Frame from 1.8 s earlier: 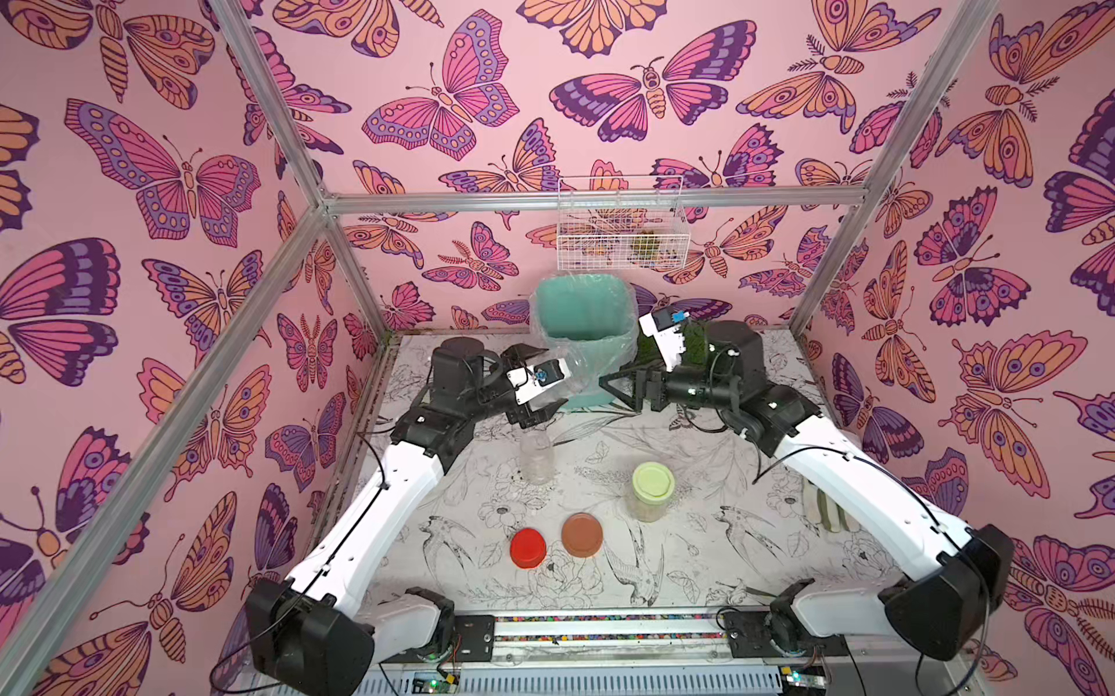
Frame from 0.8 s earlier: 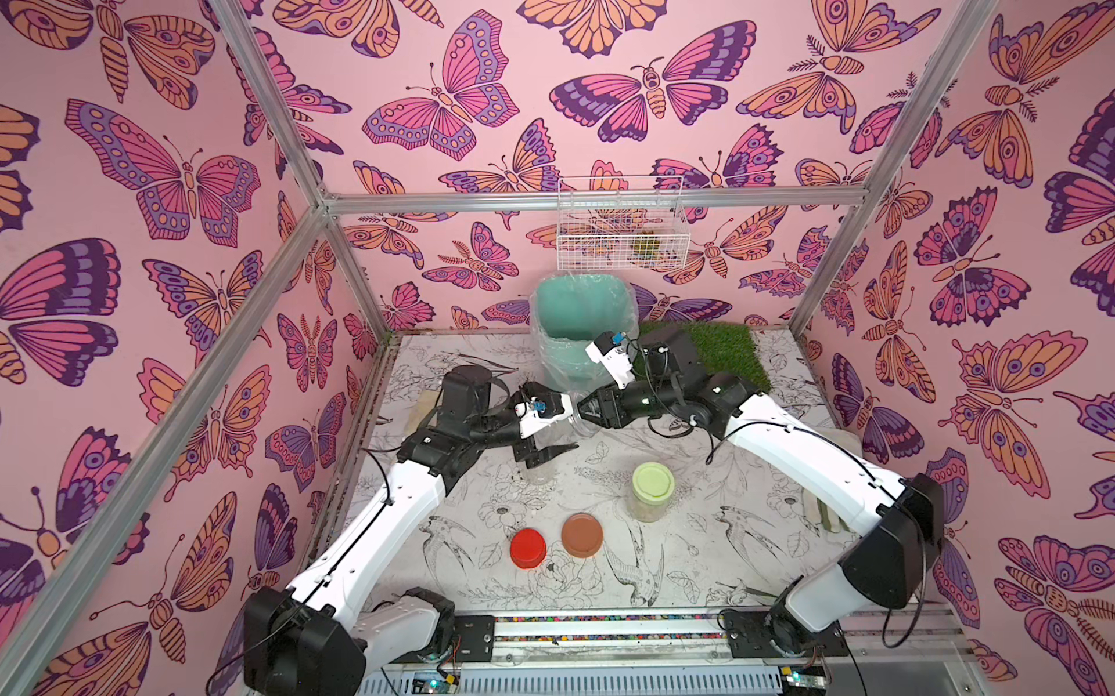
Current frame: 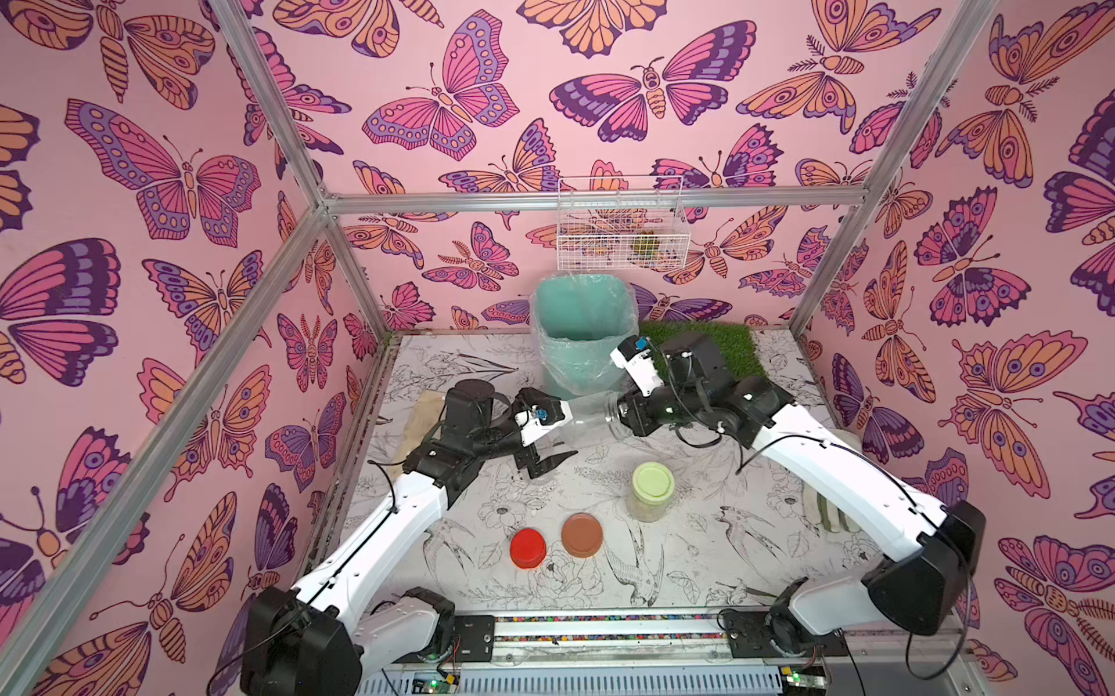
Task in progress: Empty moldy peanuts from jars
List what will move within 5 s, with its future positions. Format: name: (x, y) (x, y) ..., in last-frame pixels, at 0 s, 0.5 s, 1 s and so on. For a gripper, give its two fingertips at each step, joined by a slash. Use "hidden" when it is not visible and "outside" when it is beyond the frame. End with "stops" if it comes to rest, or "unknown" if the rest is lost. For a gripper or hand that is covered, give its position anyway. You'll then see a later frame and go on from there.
empty clear jar: (589, 419) (605, 444) (590, 452) stops
clear peanut jar: (650, 494) (650, 494) (650, 494) (650, 494) (650, 494) (650, 494) (650, 494) (651, 490) (653, 481) (633, 458) (608, 441)
light green lid: (652, 480) (652, 480) (652, 480) (652, 480) (652, 480) (652, 480) (652, 480) (654, 476) (658, 467) (649, 445) (629, 428)
robot's left gripper: (559, 401)/(575, 451) (502, 406)/(537, 444) (464, 400)/(509, 424) (459, 401)/(505, 424) (460, 401)/(506, 425) (475, 401)/(517, 428) (482, 403)/(522, 432) (484, 407)/(524, 436) (498, 414)/(534, 446) (541, 424)/(568, 465) (573, 426)/(595, 471)
robot's right gripper: (605, 411)/(609, 409) (627, 435)/(632, 432) (604, 441)/(608, 437) (602, 442)/(608, 436) (590, 448)/(614, 428) (633, 466)/(674, 437) (629, 492)/(670, 469) (632, 497)/(670, 478) (638, 491)/(671, 478) (632, 455)/(661, 449) (609, 432)/(634, 430)

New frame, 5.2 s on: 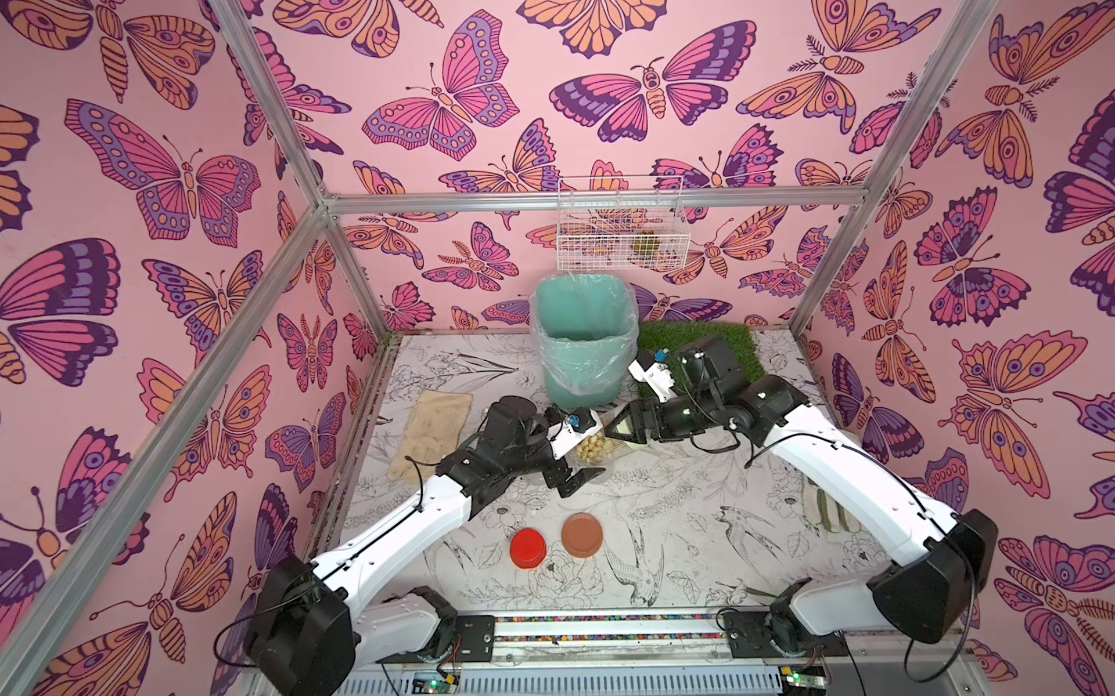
robot's right gripper: (606, 431)/(630, 430) (604, 426)/(626, 426) (605, 427)/(632, 426) (615, 427)/(634, 425) (624, 449)/(633, 424) (620, 423)/(644, 411) (611, 417)/(641, 424) (609, 425)/(632, 429) (621, 450)/(627, 418) (645, 438)/(655, 388) (625, 396)/(654, 399)

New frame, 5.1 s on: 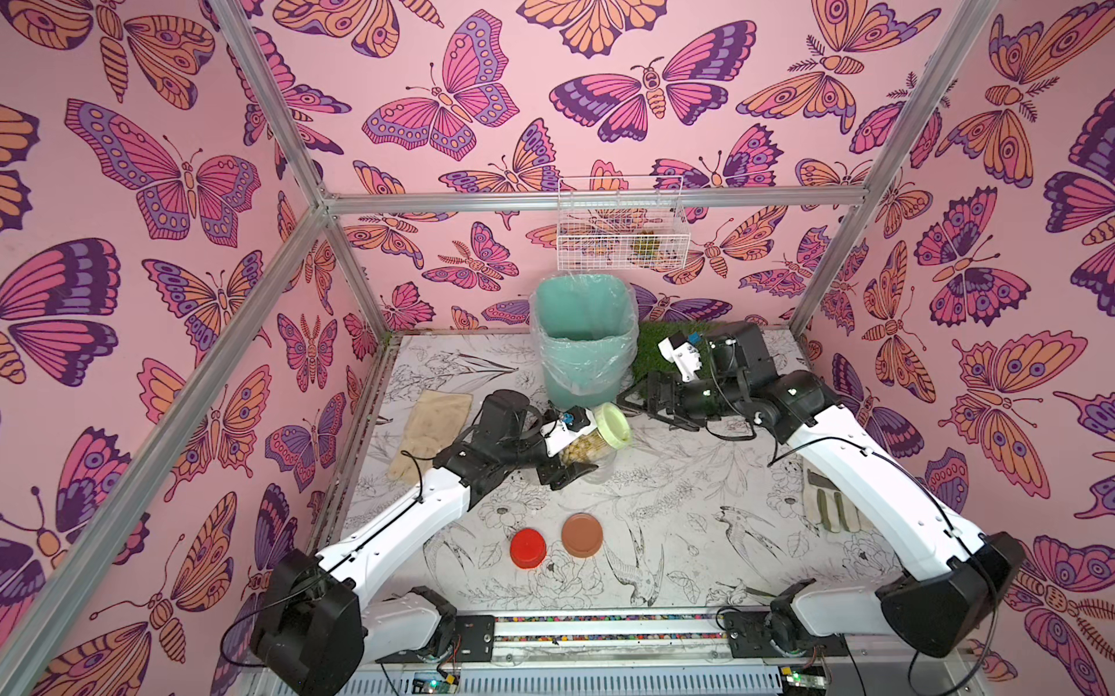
robot's right gripper: (619, 399)/(648, 412) (595, 409)/(624, 431) (597, 418)/(628, 441) (595, 419)/(619, 437) (601, 429)/(621, 428) (616, 451)/(618, 417) (622, 456)/(616, 406) (632, 420)/(650, 378) (612, 392)/(639, 419) (604, 399)/(631, 434) (603, 413)/(632, 448)

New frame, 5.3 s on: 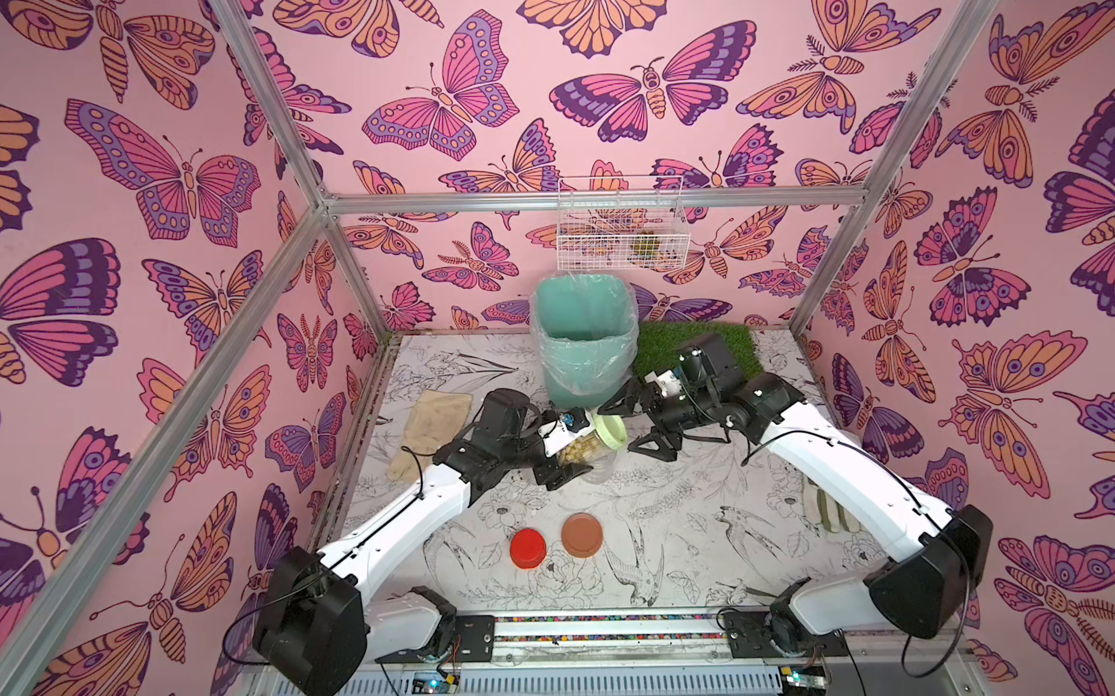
robot's right gripper: (599, 411)/(627, 445) (597, 414)/(618, 440) (597, 419)/(618, 431) (606, 438)/(616, 418) (619, 458)/(618, 418) (621, 444)/(625, 393) (633, 397)/(658, 381) (612, 401)/(642, 422) (599, 404)/(628, 429) (592, 411)/(620, 433) (593, 415)/(618, 433)

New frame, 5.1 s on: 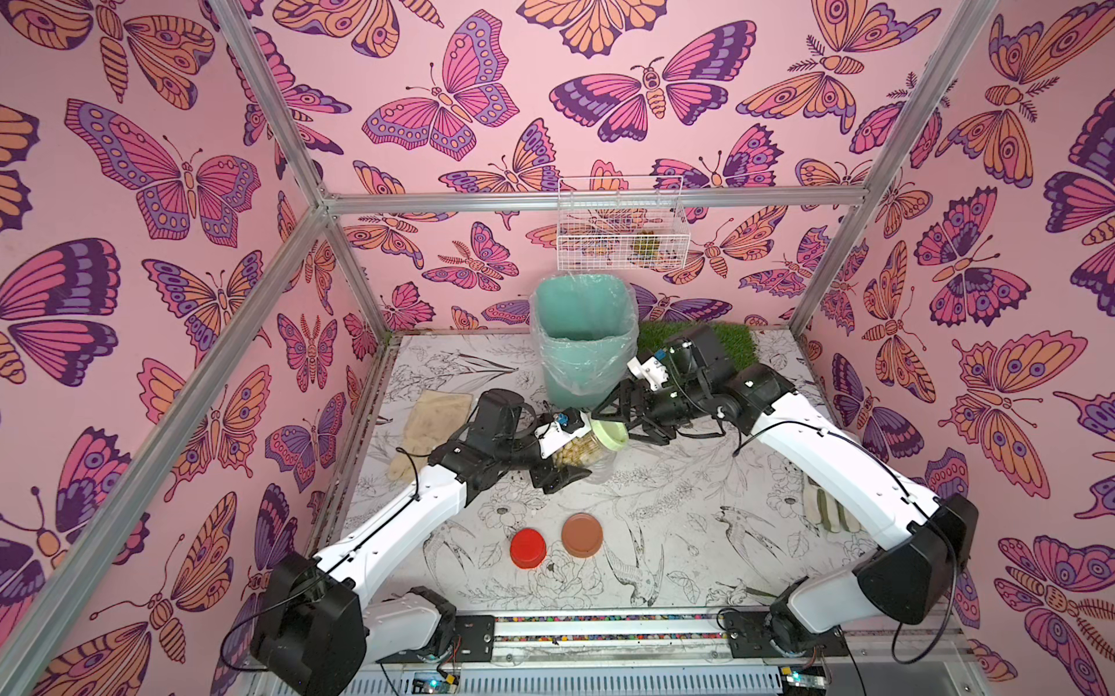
clear peanut jar: (584, 444) (585, 439) (583, 435) (580, 426) (574, 413) (568, 402) (564, 393) (561, 360) (560, 332) (559, 306) (566, 300)
light green lid: (608, 430) (614, 424) (647, 423) (681, 452) (688, 508) (672, 528) (664, 534) stops
robot's left gripper: (576, 434)/(589, 471) (579, 429)/(592, 467) (580, 435)/(592, 472) (566, 417)/(585, 450) (558, 408)/(581, 440) (550, 397)/(575, 428) (544, 386)/(570, 417) (540, 353)/(564, 385) (539, 305)/(555, 342) (537, 277)/(544, 316) (548, 272)/(541, 308)
robot's right gripper: (593, 416)/(617, 432) (601, 420)/(617, 416) (627, 425)/(637, 392) (668, 469)/(700, 452) (666, 511)/(702, 504) (645, 532)/(678, 523) (644, 537)/(677, 527) (648, 524)/(688, 511) (647, 496)/(688, 482) stops

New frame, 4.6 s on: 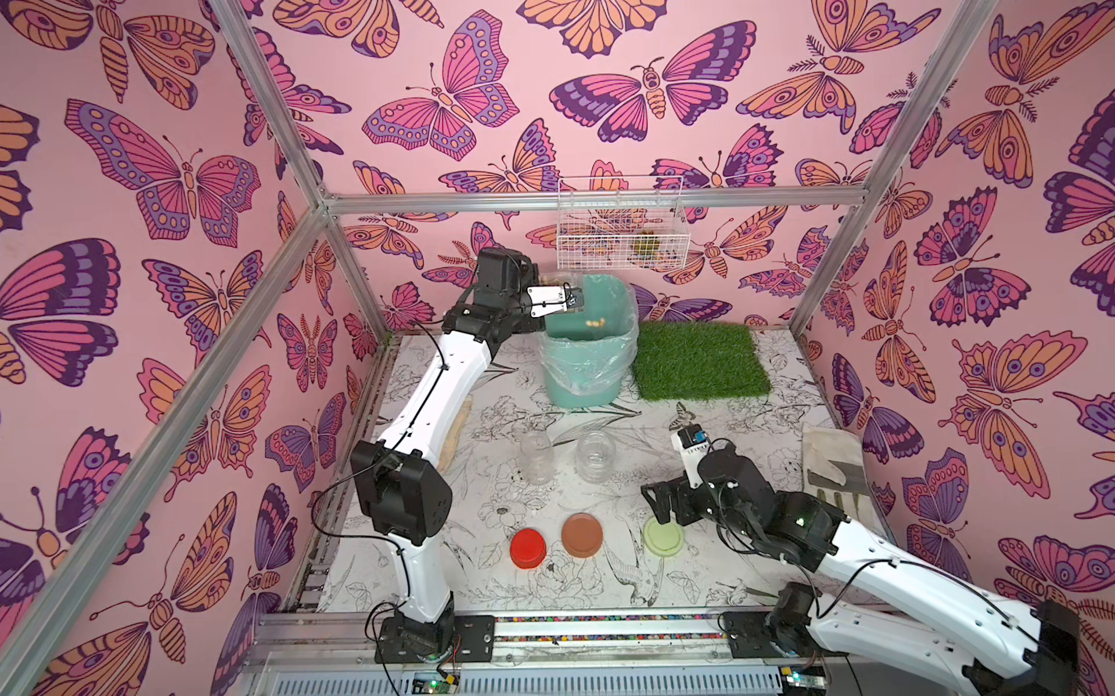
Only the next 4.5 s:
clear peanut jar: (559, 301) (568, 299) (571, 294) (571, 296) (568, 304) (565, 320) (583, 392) (594, 409) stops
robot's left gripper: (536, 271)/(541, 310) (551, 271)/(541, 305) (559, 251)/(539, 280) (561, 254)/(540, 282) (557, 264)/(539, 294) (542, 285)/(548, 326) (570, 374)/(573, 418) (583, 385)/(586, 430) stops
robot's right gripper: (643, 488)/(682, 474) (645, 490)/(683, 476) (643, 493)/(680, 480) (641, 490)/(678, 477) (645, 482)/(681, 469) (663, 404)/(693, 396) (651, 369)/(673, 358) (632, 383)/(650, 372) (617, 399)/(634, 385) (617, 405)/(638, 392)

